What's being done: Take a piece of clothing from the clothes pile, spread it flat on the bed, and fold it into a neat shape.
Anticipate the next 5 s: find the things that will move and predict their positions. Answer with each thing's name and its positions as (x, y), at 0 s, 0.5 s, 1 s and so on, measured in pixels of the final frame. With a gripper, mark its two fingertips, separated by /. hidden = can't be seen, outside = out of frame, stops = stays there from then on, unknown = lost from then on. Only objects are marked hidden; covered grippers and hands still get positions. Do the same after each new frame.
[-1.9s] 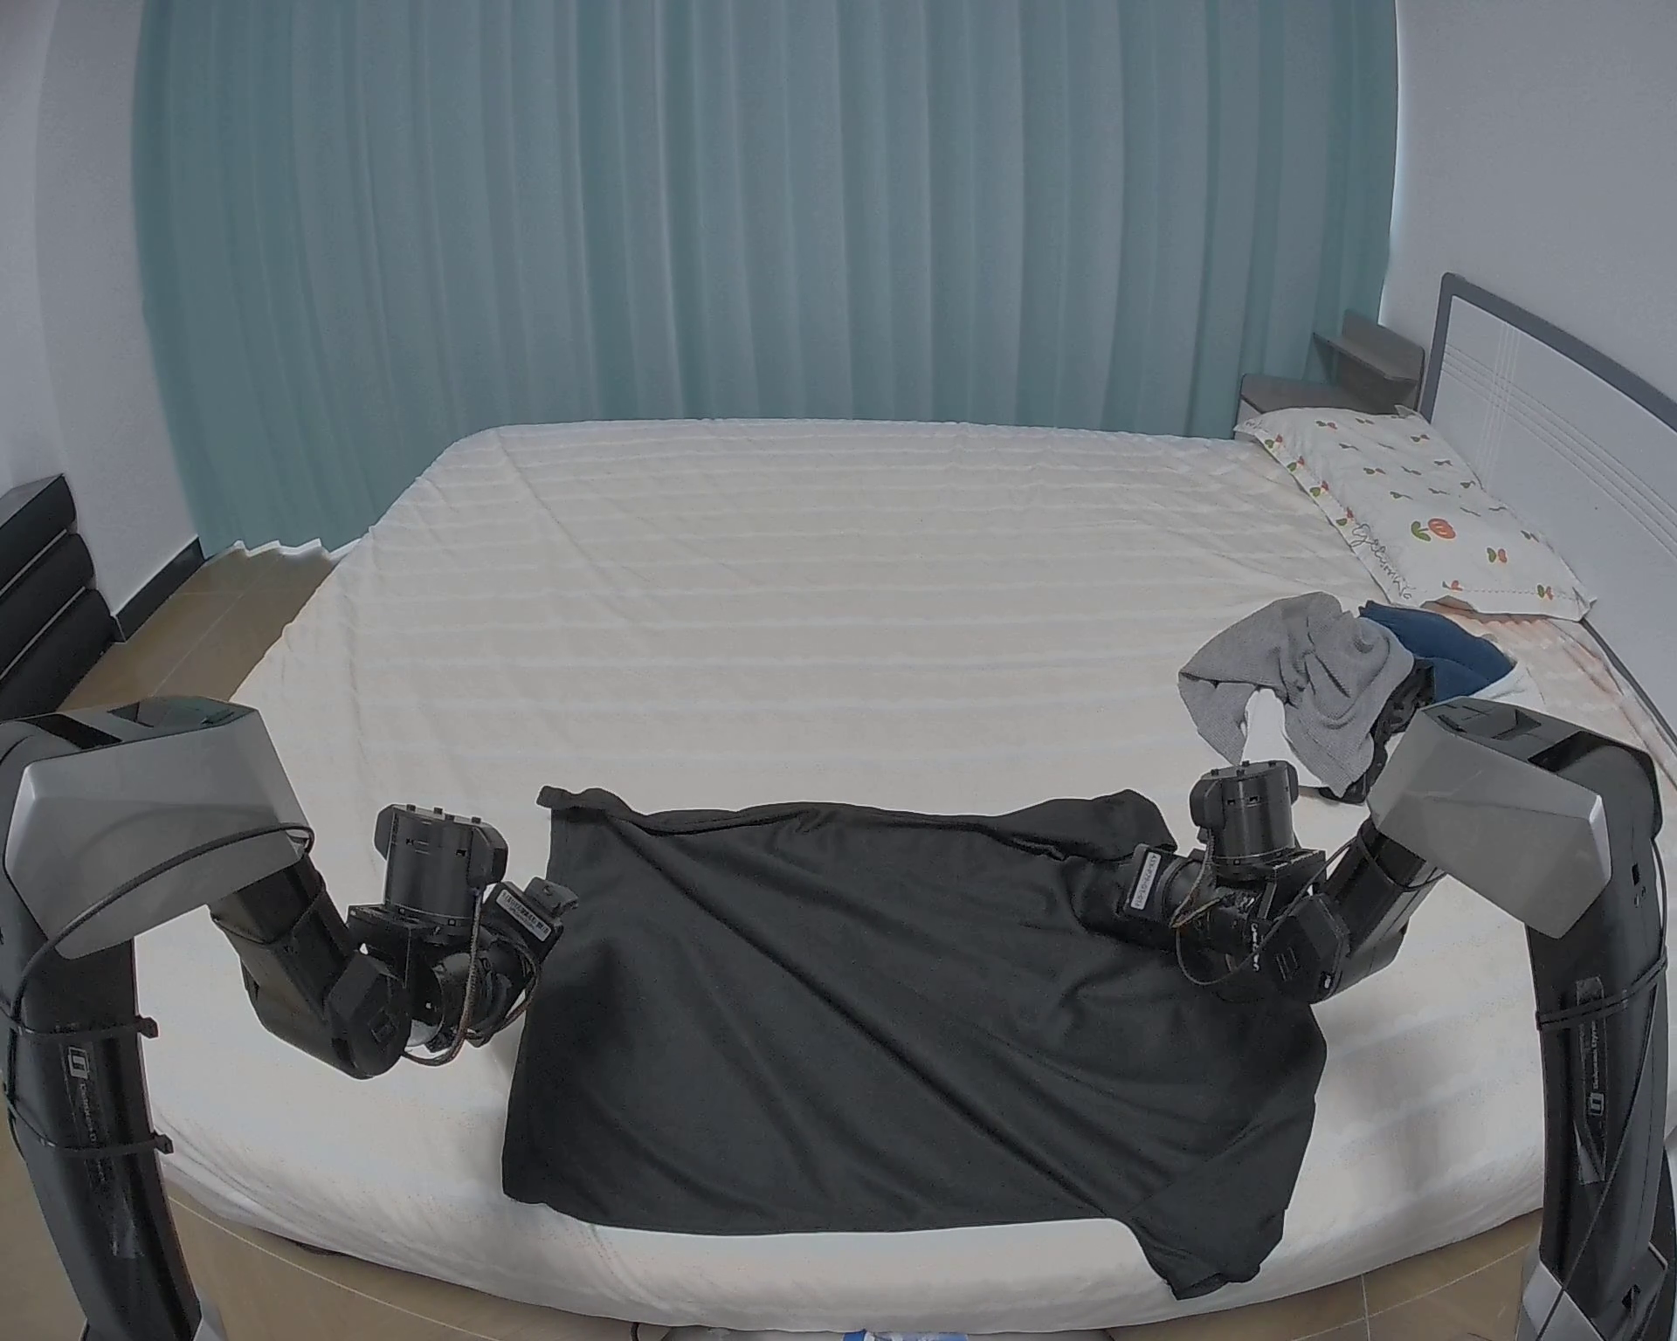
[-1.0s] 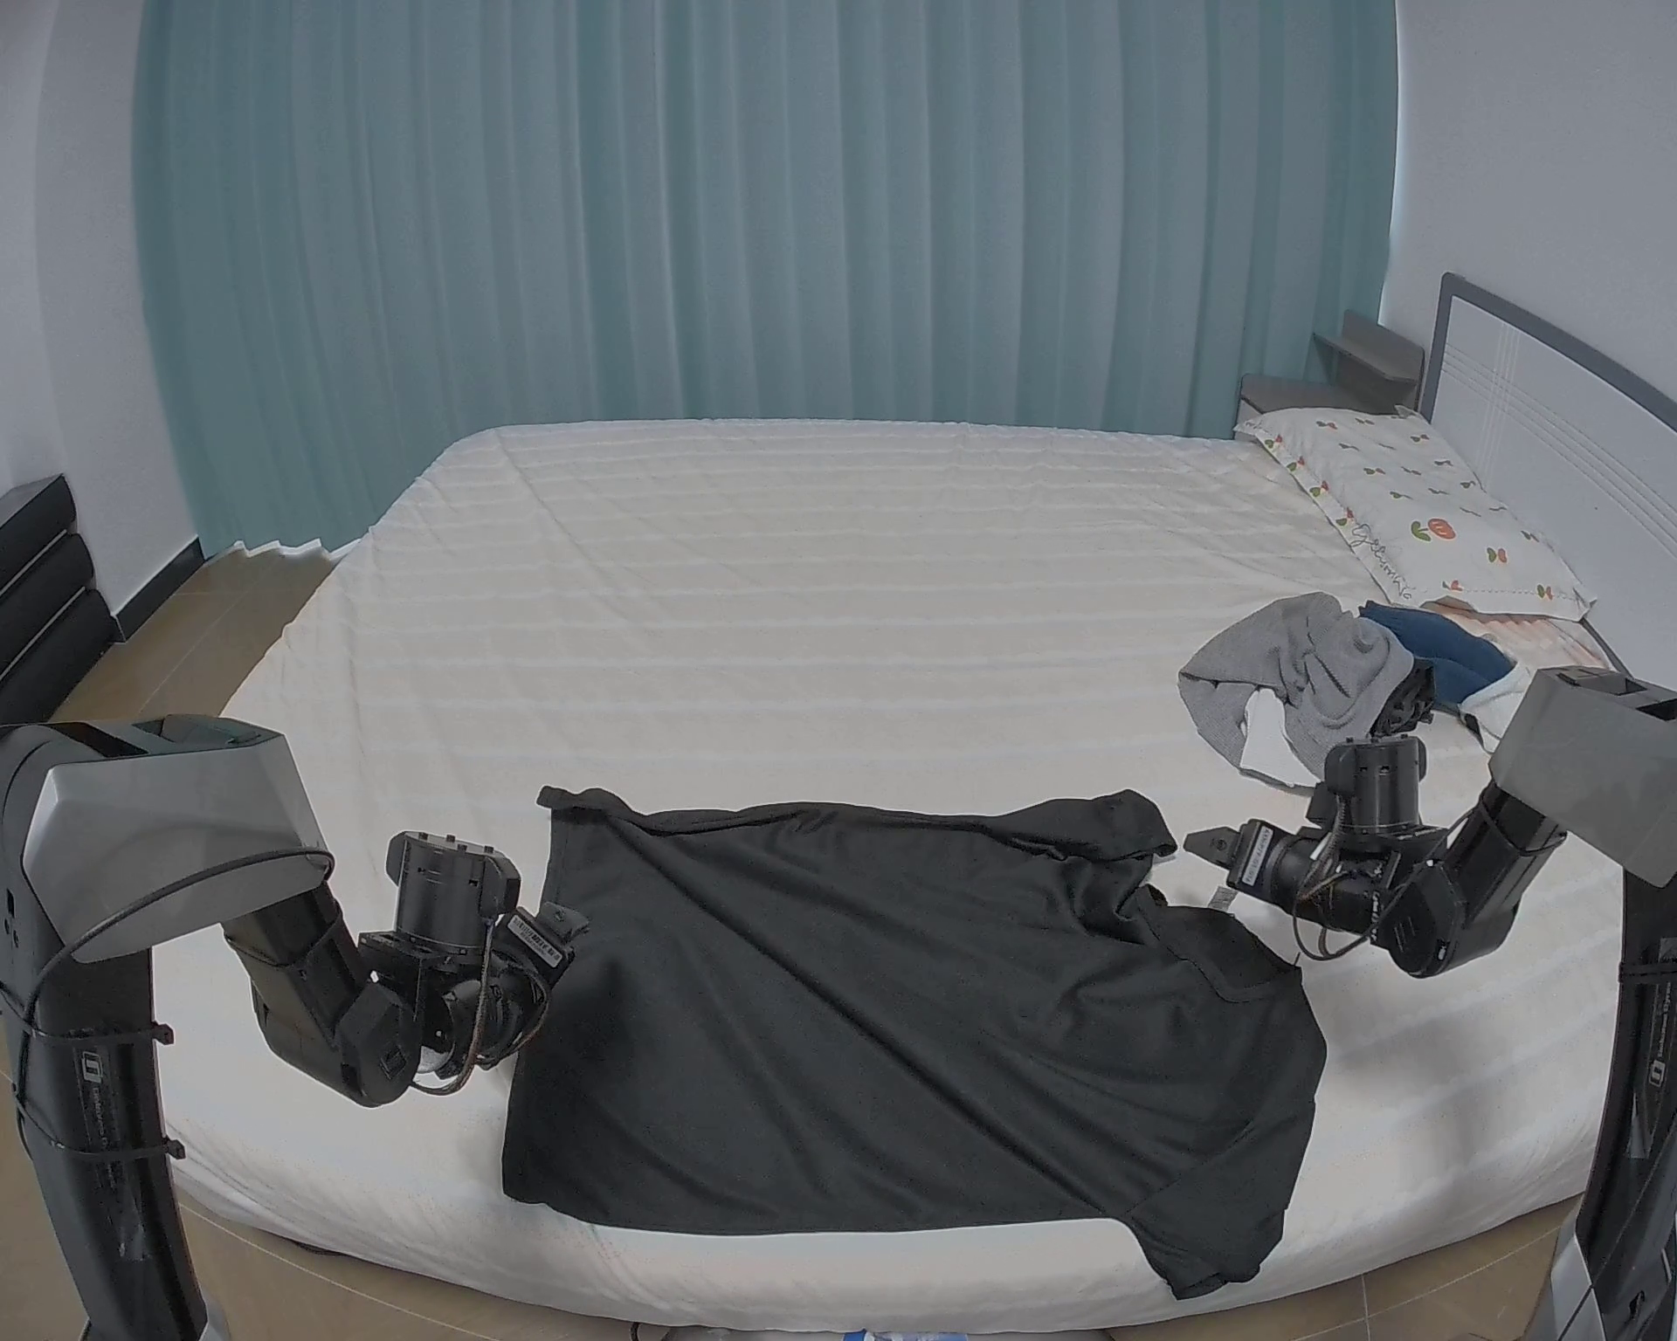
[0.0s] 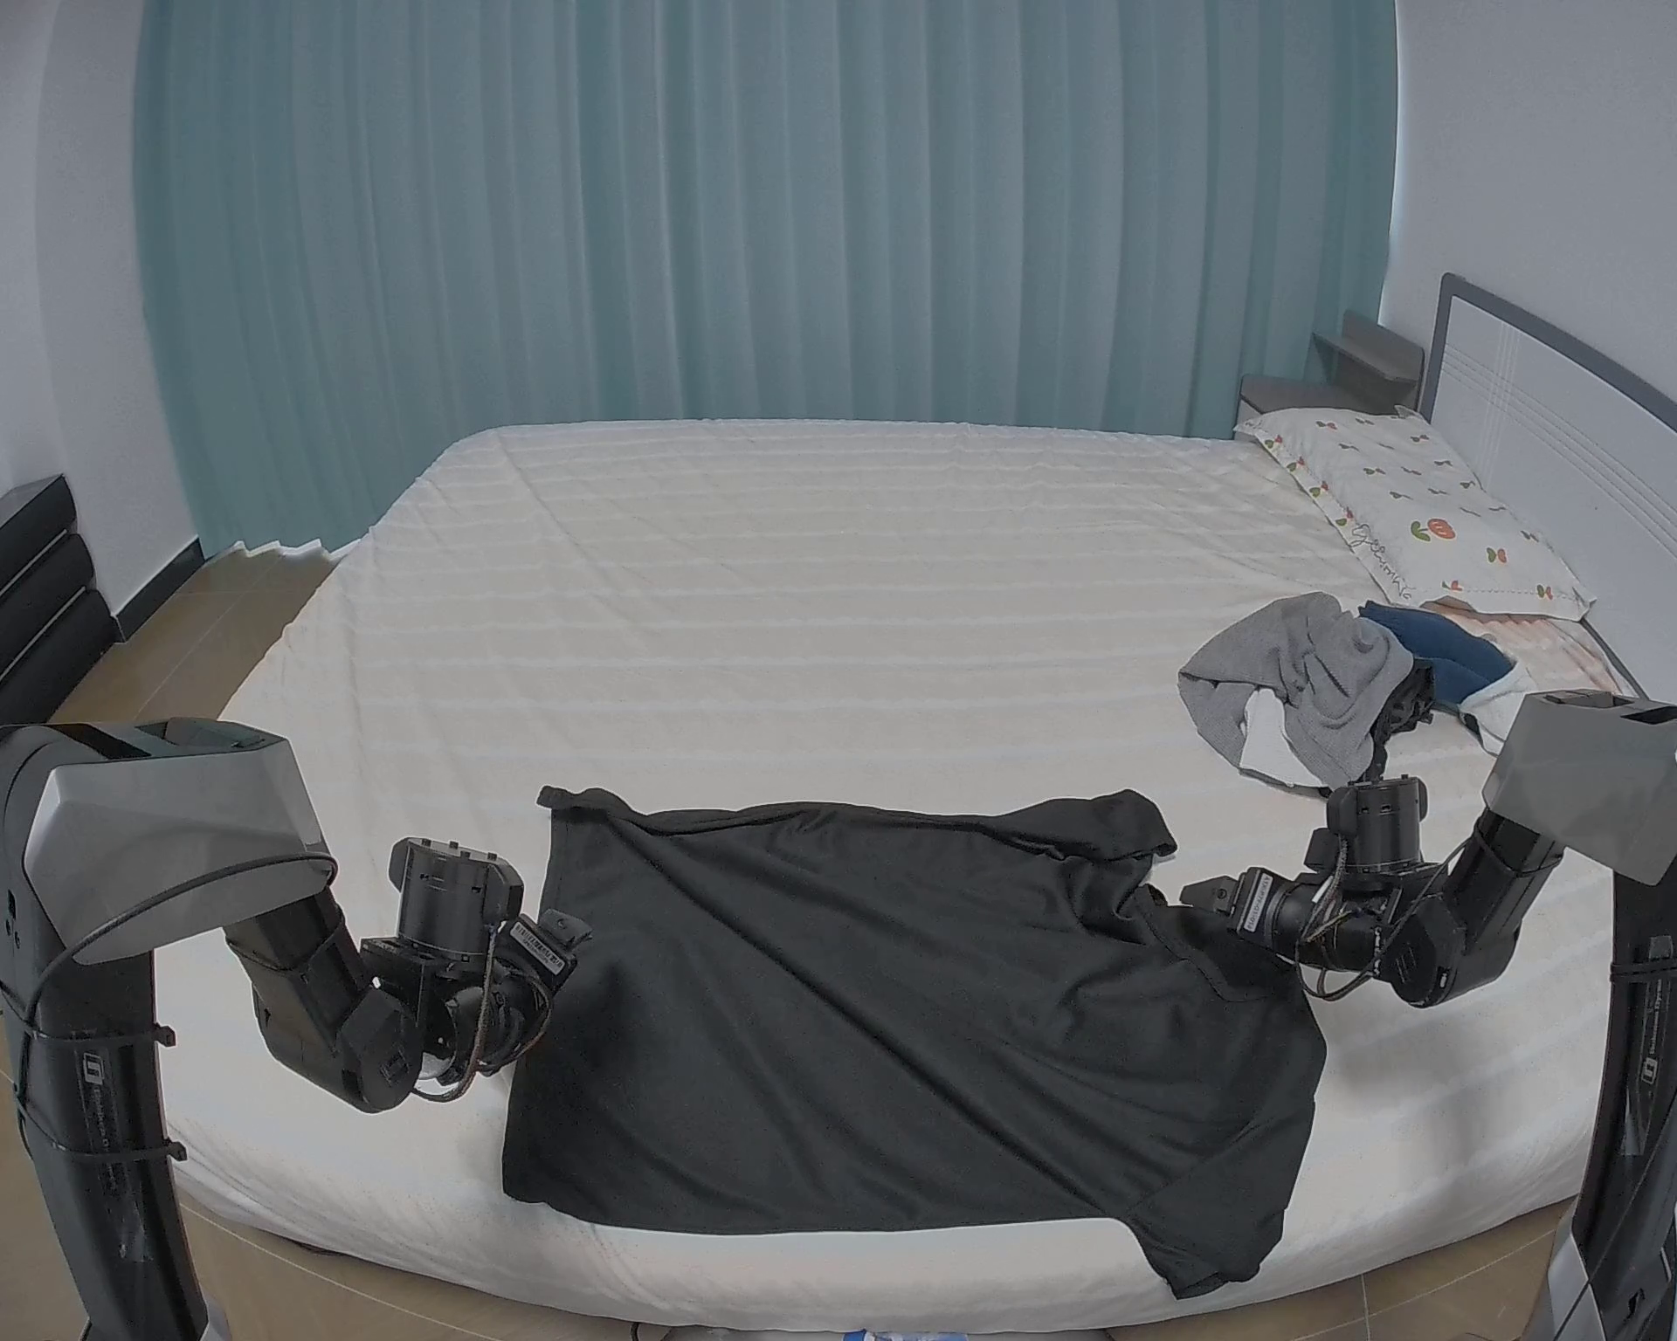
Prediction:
robot's right gripper: (1187, 883)/(1267, 918) (1198, 895)/(1221, 905) (1255, 839)/(1259, 841) (1274, 863)/(1281, 864) (1213, 777)/(1299, 810) (1113, 799)/(1198, 837) (1138, 789)/(1148, 793) (1154, 659)/(1160, 662) (1124, 671)/(1201, 712) (1172, 758)/(1250, 800) (1272, 905)/(1345, 951)

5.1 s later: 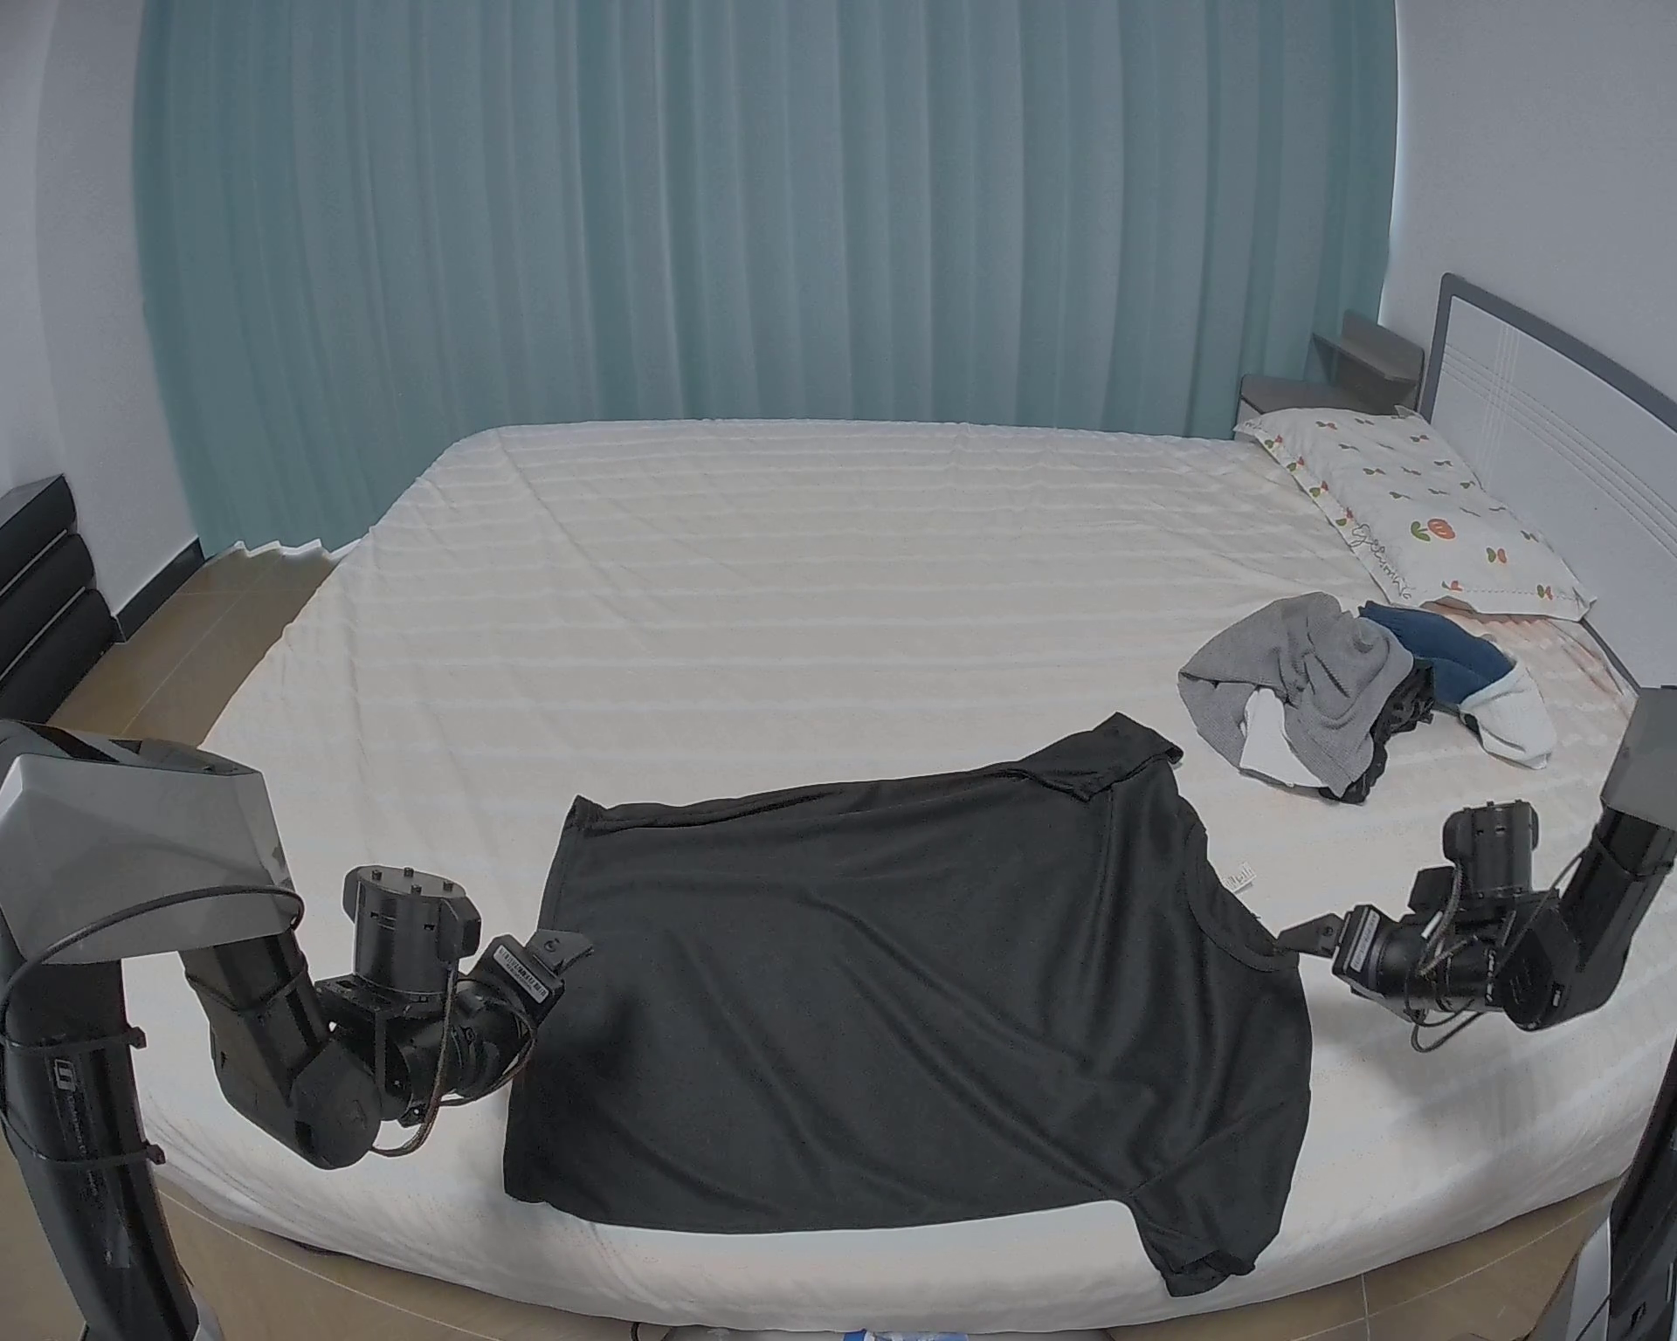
black T-shirt: (925, 1006) (925, 959) (921, 937) (920, 935) (919, 934) (917, 936) (914, 952) (912, 958) (910, 964) (928, 954) (947, 941)
robot's left gripper: (518, 1034)/(586, 946) (519, 1054)/(592, 970) (505, 1115)/(596, 1050) (523, 1104)/(622, 1048) (559, 1092)/(566, 1088) (530, 1095)/(538, 1091) (492, 1127)/(501, 1124) (477, 1142)/(546, 1120) (440, 1086)/(544, 1040) (430, 1056)/(529, 1003) (460, 1052)/(555, 990)
robot's right gripper: (1288, 938)/(1360, 984) (1316, 986)/(1385, 1031) (1303, 1005)/(1374, 1048) (1295, 1019)/(1367, 1060) (1232, 1027)/(1310, 1060) (1235, 1062)/(1241, 1064) (1269, 1113)/(1274, 1115) (1231, 1108)/(1299, 1123) (1271, 987)/(1348, 1022) (1269, 969)/(1346, 1005) (1267, 972)/(1343, 1008)

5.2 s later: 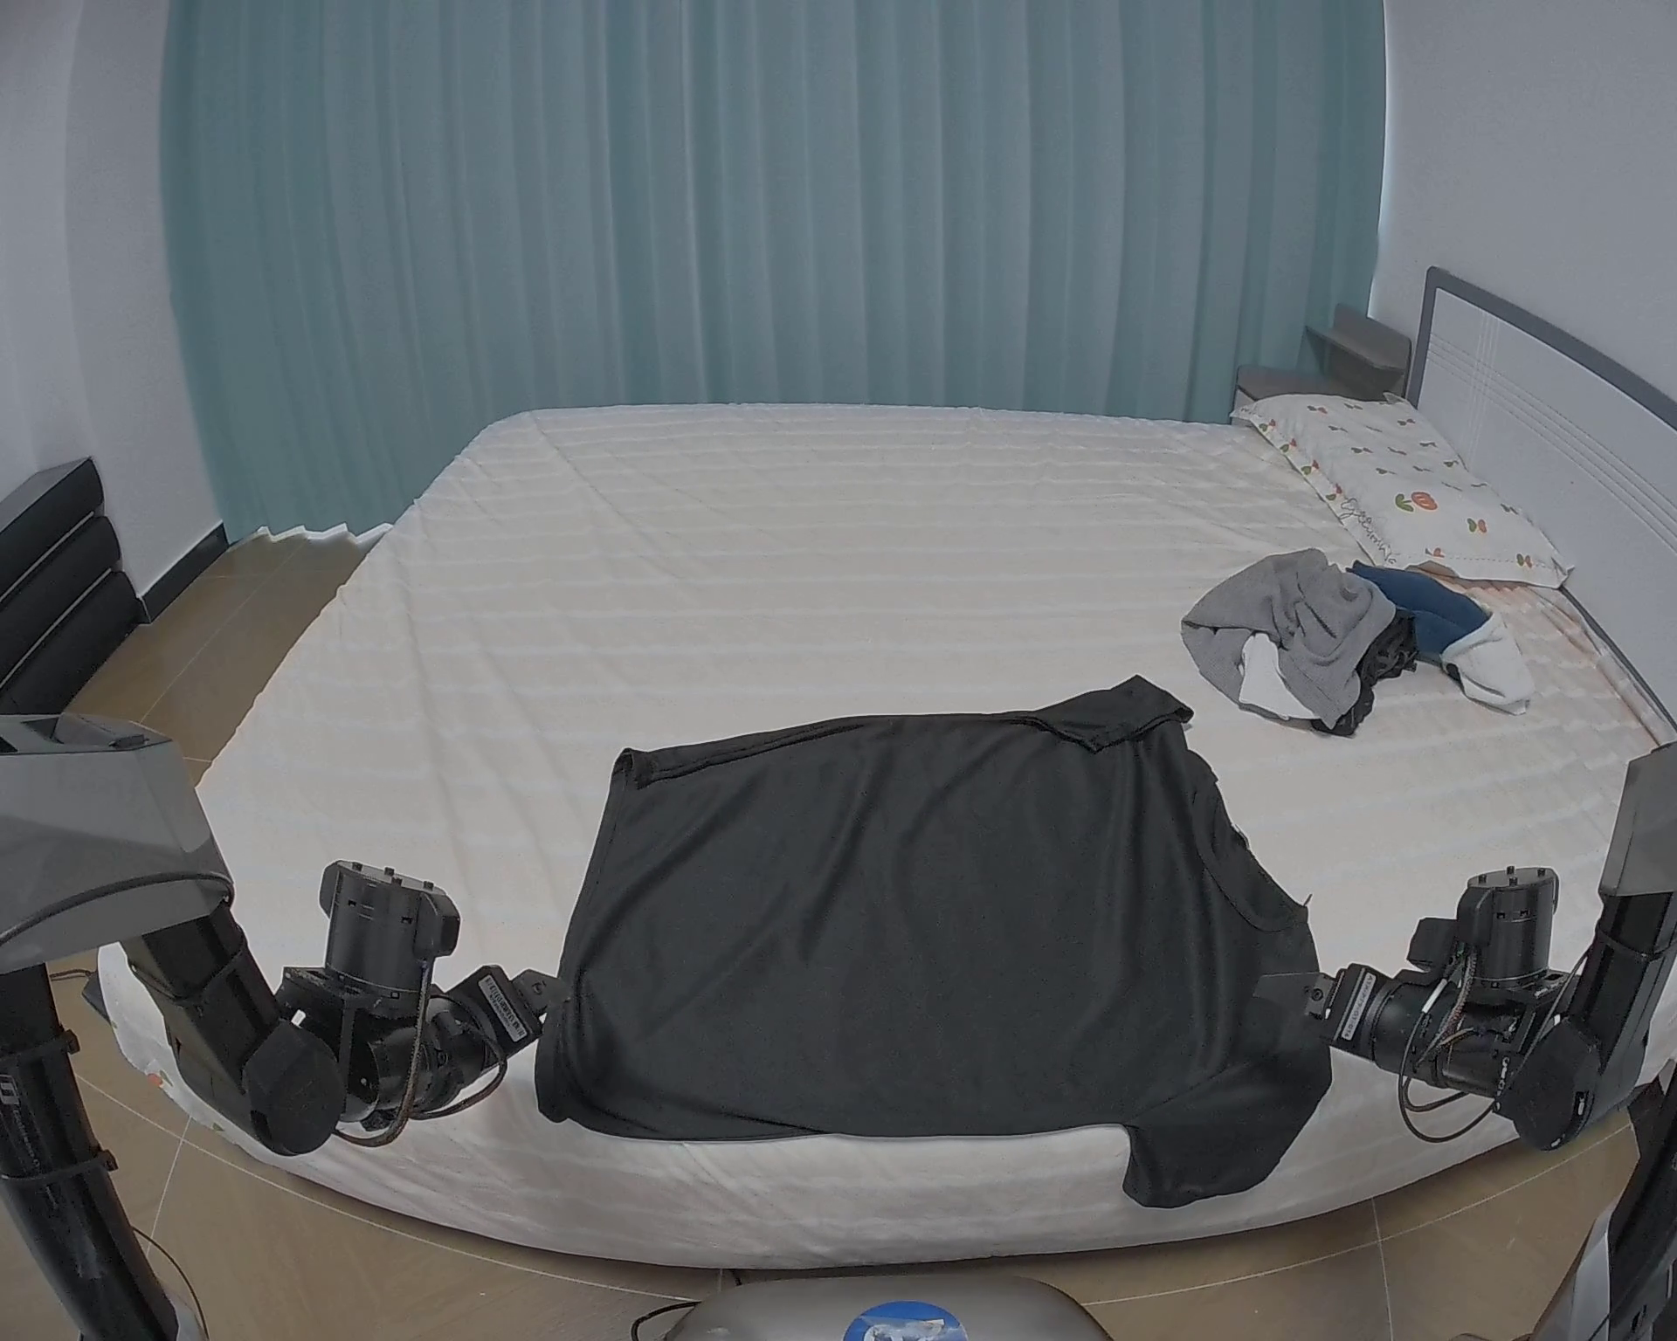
black T-shirt: (951, 938) (943, 938) (933, 970) (923, 1002) (917, 1025) (917, 1052) (911, 1065) stops
robot's left gripper: (471, 1054)/(565, 990) (502, 1053)/(594, 983) (505, 1025)/(586, 941) (511, 995)/(591, 909) (537, 877)/(616, 792) (546, 894)/(622, 810) (554, 872)/(627, 792) (564, 874)/(637, 799) (507, 796)/(553, 706) (479, 872)/(526, 782) (464, 950)/(508, 852)
robot's right gripper: (1267, 974)/(1343, 1010) (1266, 975)/(1342, 1011) (1257, 981)/(1334, 1015) (1256, 982)/(1334, 1015) (1254, 983)/(1332, 1017) (1251, 984)/(1329, 1018) (1249, 990)/(1327, 1024) (1246, 993)/(1324, 1027) (1243, 996)/(1321, 1030) (1234, 938)/(1309, 981) (1149, 814)/(1229, 866)

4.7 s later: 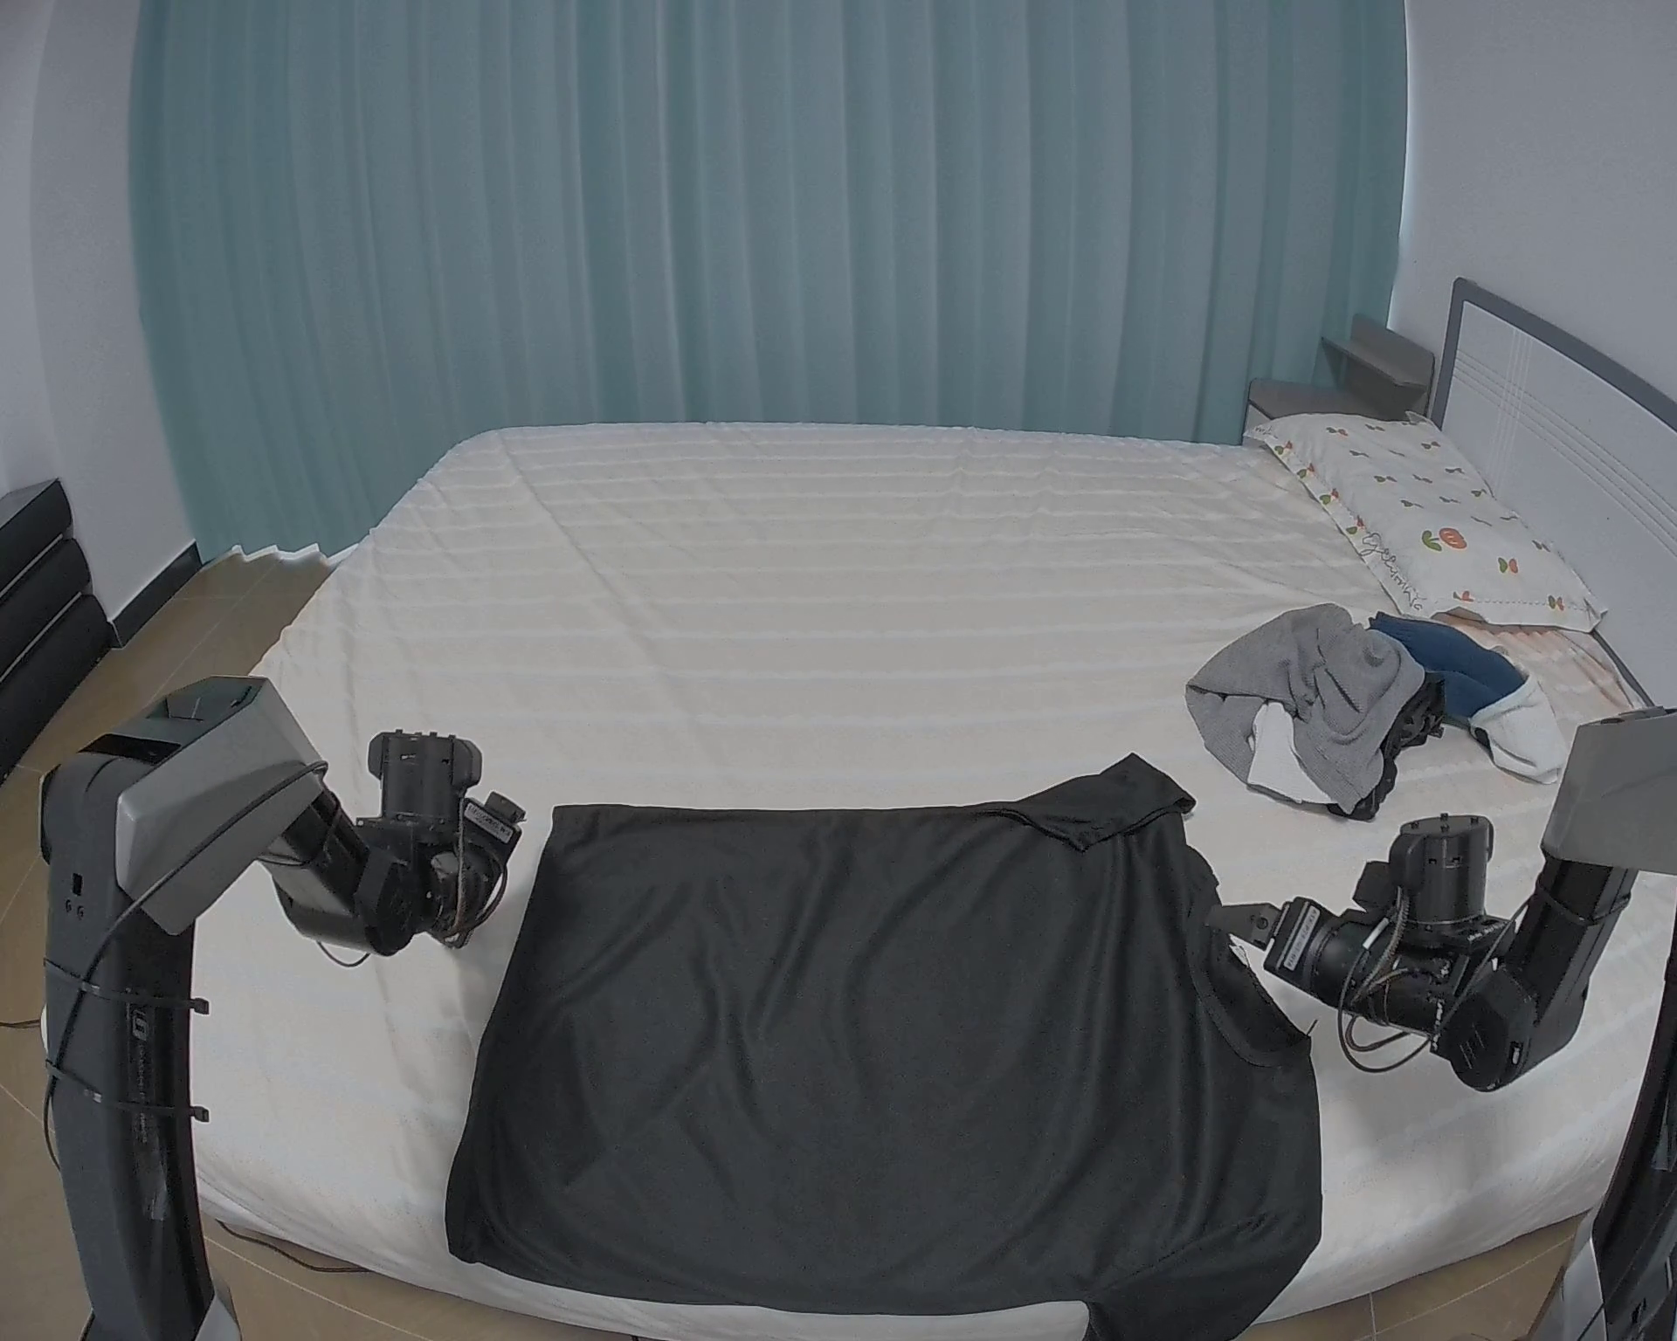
robot's left gripper: (470, 914)/(517, 822) (466, 956)/(509, 857) (468, 965)/(511, 865) stops
robot's right gripper: (1214, 899)/(1289, 945) (1099, 779)/(1181, 834) (1065, 795)/(1141, 854) (1067, 695)/(1135, 758) (1092, 627)/(1155, 688) (1129, 697)/(1193, 757) (1133, 716)/(1198, 779) (1065, 769)/(1139, 827) (1038, 735)/(1112, 793) (1039, 605)/(1102, 666) (1078, 668)/(1143, 729)

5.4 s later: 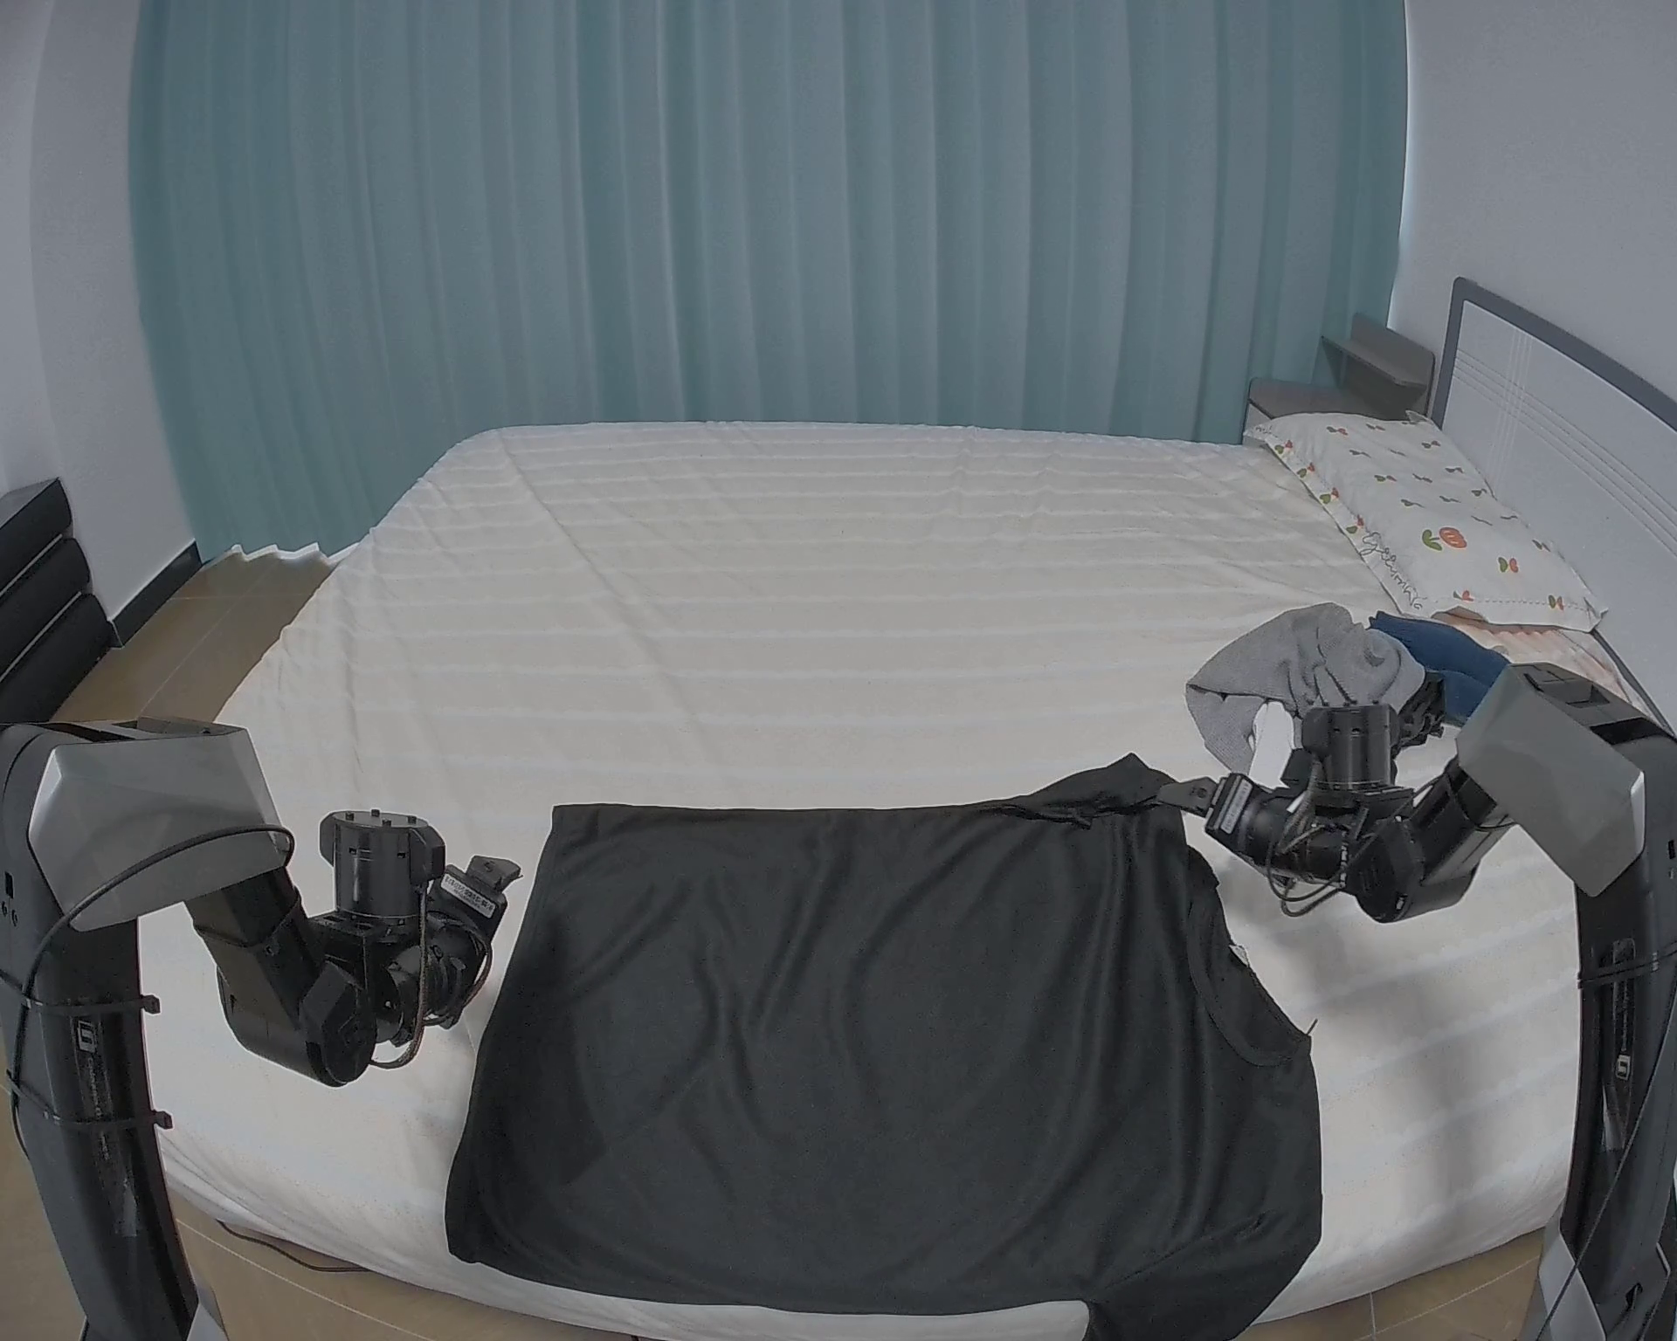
black T-shirt: (901, 1069) (901, 1069) (903, 1068) (908, 1064) (910, 1063) (911, 1055) (910, 1034) stops
robot's left gripper: (471, 969)/(515, 870) (471, 970)/(515, 871) (471, 969)/(515, 871) (471, 969)/(515, 871) (472, 970)/(517, 872) (478, 984)/(531, 891) (507, 1020)/(567, 931) stops
robot's right gripper: (1178, 790)/(1245, 840) (1186, 822)/(1245, 876) (1215, 858)/(1218, 861) (1266, 827)/(1269, 830) (1265, 825)/(1270, 830) (1250, 828)/(1306, 892) (1249, 895)/(1313, 948) (1237, 905)/(1284, 942) (1286, 924)/(1290, 927) (1244, 918)/(1304, 966) (1279, 973)/(1283, 976)

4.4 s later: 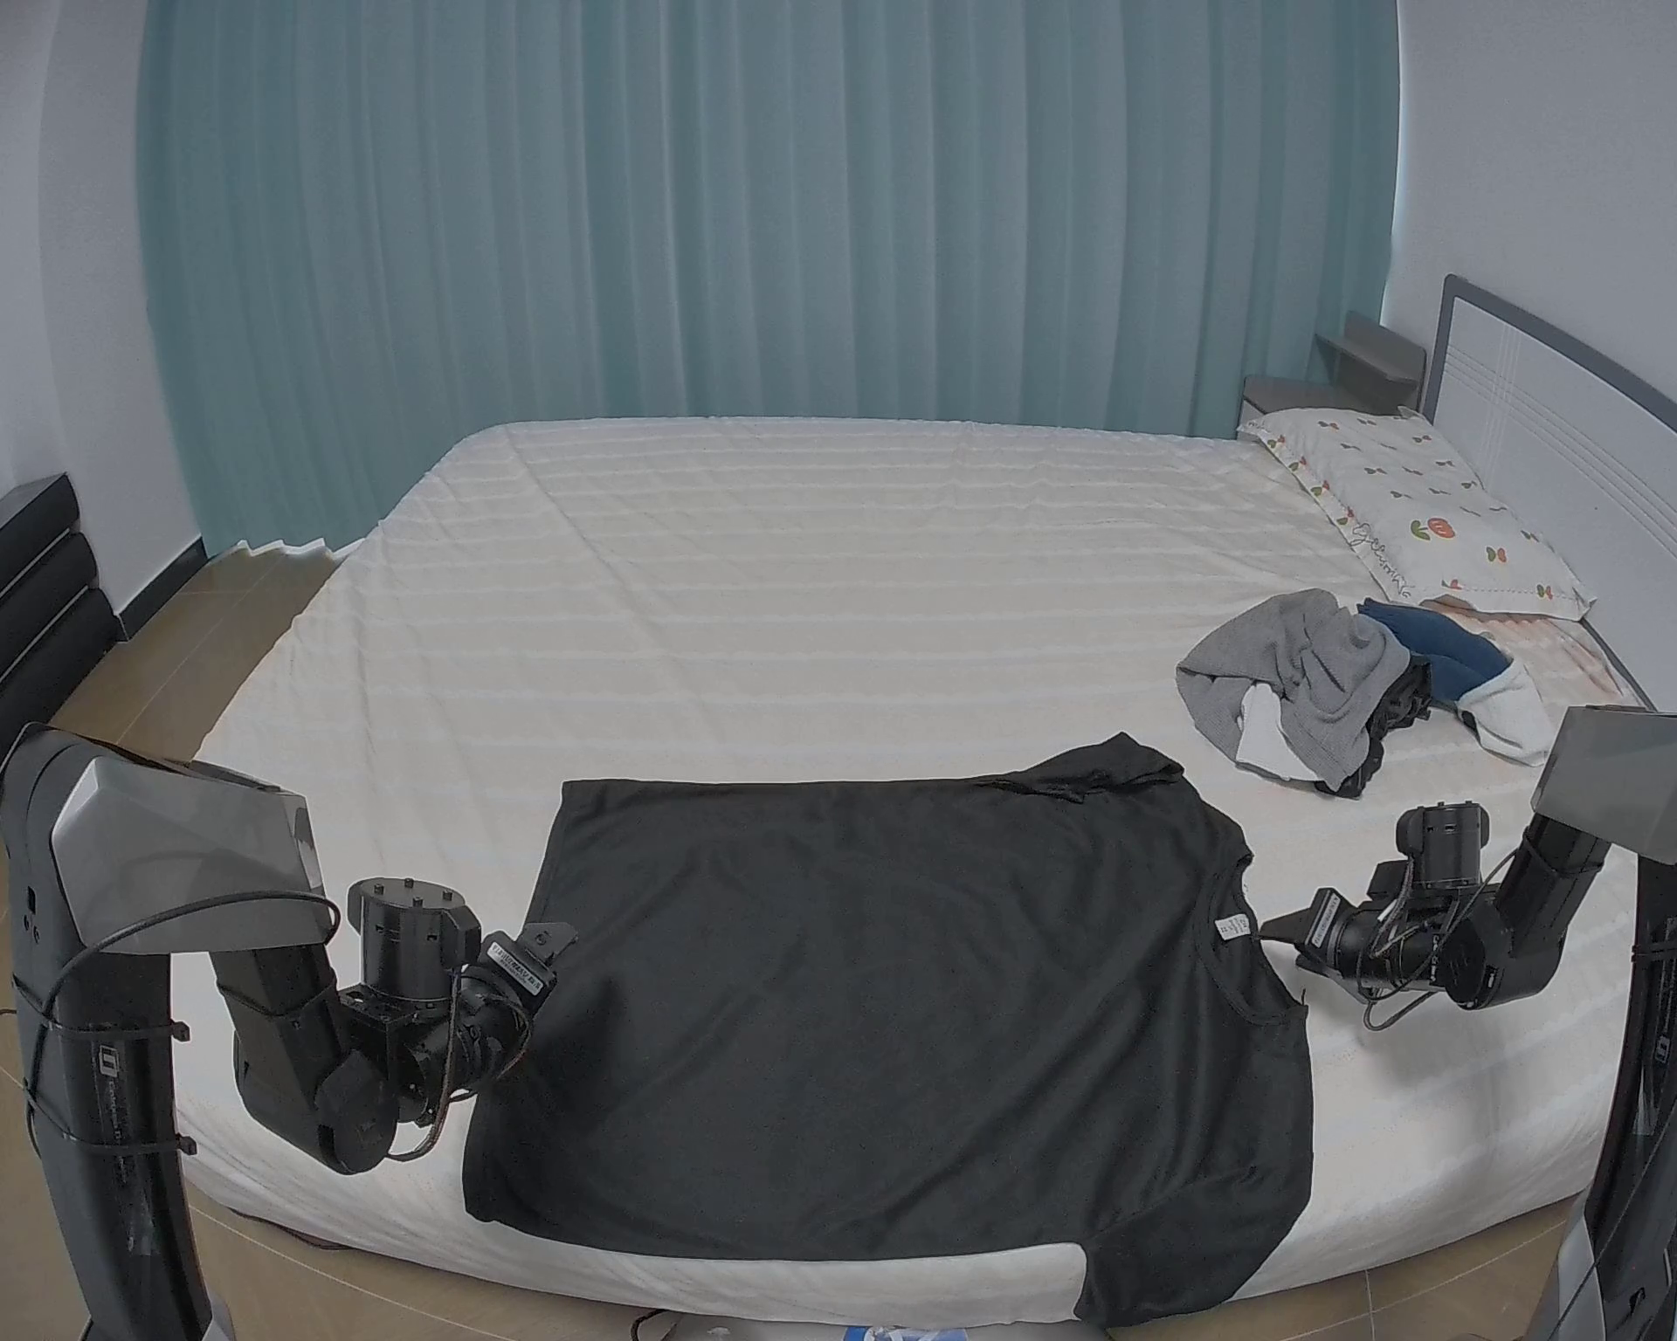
black T-shirt: (909, 1024) (909, 1024) (912, 1024) (914, 1024) (914, 1024) (909, 989) (909, 972) stops
robot's left gripper: (509, 1021)/(570, 933) (509, 1020)/(570, 932) (510, 1020)/(570, 932) (509, 1022)/(569, 934) (509, 1023)/(570, 935) (511, 1028)/(572, 941) (511, 1027)/(572, 940) (508, 1031)/(573, 946) (483, 1075)/(570, 1014) (465, 1137)/(567, 1100) (523, 1154)/(533, 1151)
robot's right gripper: (1258, 919)/(1302, 955) (1271, 969)/(1280, 975) (1301, 973)/(1304, 976) (1324, 958)/(1327, 960) (1297, 949)/(1360, 999) (1289, 1018)/(1355, 1056) (1251, 1053)/(1304, 1077) (1308, 1087)/(1312, 1089) (1306, 1084)/(1326, 1092) (1279, 1072)/(1350, 1101) (1280, 1074)/(1351, 1103)

